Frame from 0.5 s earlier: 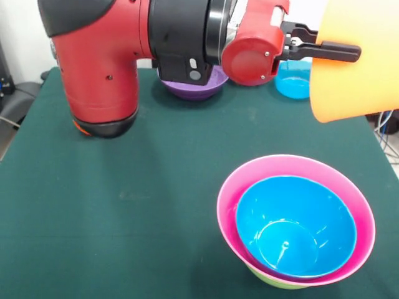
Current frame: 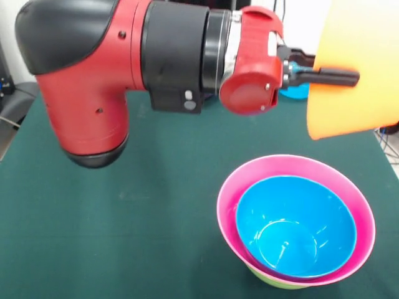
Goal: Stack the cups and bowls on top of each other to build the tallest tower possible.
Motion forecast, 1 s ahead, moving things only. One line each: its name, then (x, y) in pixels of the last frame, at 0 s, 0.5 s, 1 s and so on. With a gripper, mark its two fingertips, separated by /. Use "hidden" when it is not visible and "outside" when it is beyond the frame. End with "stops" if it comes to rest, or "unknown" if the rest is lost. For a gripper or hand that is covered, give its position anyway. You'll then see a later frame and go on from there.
orange plastic bowl: (370, 60) (350, 73) (342, 78)
robot gripper: (358, 78)/(348, 66) (337, 99)/(329, 84) (329, 107)/(322, 92)

